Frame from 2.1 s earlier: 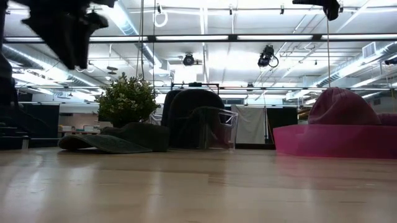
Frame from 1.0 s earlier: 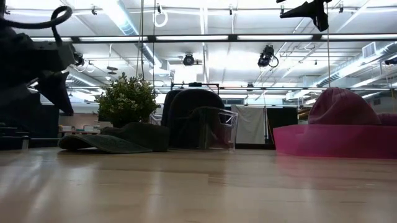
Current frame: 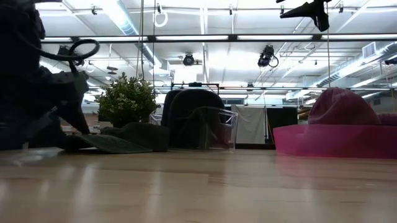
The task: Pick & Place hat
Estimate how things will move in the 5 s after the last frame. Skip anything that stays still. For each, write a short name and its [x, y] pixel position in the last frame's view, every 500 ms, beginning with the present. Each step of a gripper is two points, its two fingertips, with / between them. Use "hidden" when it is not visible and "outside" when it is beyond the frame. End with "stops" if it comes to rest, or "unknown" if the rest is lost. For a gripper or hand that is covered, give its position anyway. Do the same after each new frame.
dark green baseball cap: [115, 138] [120, 138] [123, 138] [127, 134] [158, 89] [200, 27] hidden hidden hidden hidden hidden
robot's left gripper: [88, 134]/[76, 151] [96, 136]/[86, 152] [98, 139]/[93, 148] [96, 142]/[96, 143] [132, 71]/[131, 71] outside outside outside outside outside outside
robot's right gripper: [277, 3]/[281, 16] [277, 1]/[280, 15] outside/[279, 12] outside/[279, 12] outside/[279, 11] outside/[278, 4] outside outside outside outside outside

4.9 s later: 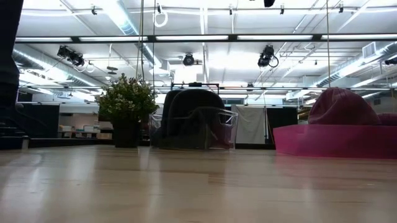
dark green baseball cap: hidden hidden hidden [256, 1] hidden [251, 1] [248, 2] [244, 3] [221, 20] [208, 50] [197, 84]
robot's left gripper: outside outside outside outside outside outside outside outside outside [183, 39]/[183, 38] [181, 65]/[182, 65]
robot's right gripper: outside outside outside outside outside outside outside outside outside outside outside/[290, 3]

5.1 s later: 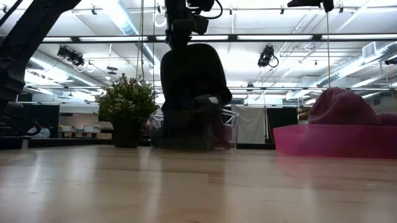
dark green baseball cap: [195, 90] [203, 101] [207, 109] [206, 112] [201, 107] [204, 106] [208, 102] [206, 106] [207, 113] stops
clear plastic bin: [194, 129] [195, 129] [192, 129] [181, 129] [175, 129] [176, 129] [180, 129] stops
small potted plant: [127, 111] [127, 111] [125, 111] [119, 110] [114, 110] stops
stack of dark caps: [191, 119] [191, 119] [185, 119] [171, 119] [162, 118] [163, 118] stops
robot's left gripper: [182, 65]/[182, 65] [193, 86]/[193, 86] [197, 102]/[197, 102] [194, 99]/[195, 99] [185, 89]/[185, 88] [188, 89]/[189, 89] [201, 73]/[201, 73] [190, 86]/[191, 86] [192, 105]/[193, 105] [191, 117]/[192, 117] [188, 99]/[196, 97]
robot's right gripper: outside/[288, 5] outside/[282, 9] outside/[281, 11] [275, 2]/[280, 15] [275, 2]/[280, 15] [275, 2]/[280, 15] [275, 3]/[280, 16] stops

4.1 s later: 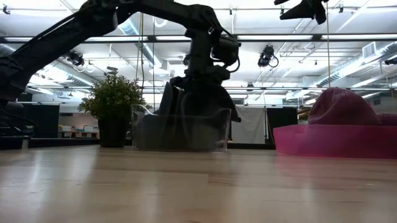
robot's left gripper: [192, 111]/[192, 111] [191, 115]/[193, 114] [187, 95]/[197, 92] [186, 60]/[198, 53] [221, 29]/[223, 28] [256, 50]/[257, 50] [223, 42]/[223, 41] [167, 27]/[167, 27] [133, 12]/[133, 12] [114, 16]/[114, 16] [110, 24]/[110, 24]
robot's right gripper: [275, 4]/[281, 17] [276, 5]/[281, 18] [276, 6]/[281, 19] [277, 9]/[283, 22] [280, 13]/[286, 26] [282, 11]/[287, 25] [282, 11]/[288, 26] [277, 16]/[284, 30] [273, 22]/[281, 37] stops

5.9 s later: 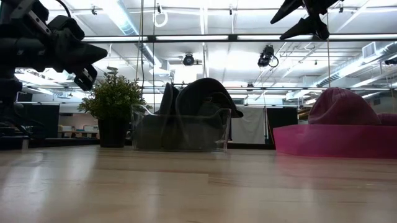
robot's right gripper: [272, 23]/[280, 38] [298, 25]/[301, 30] [315, 13]/[315, 13] [343, 3]/[343, 3] outside [339, 11]/[339, 11] [335, 40]/[335, 40] [337, 49]/[336, 50] stops

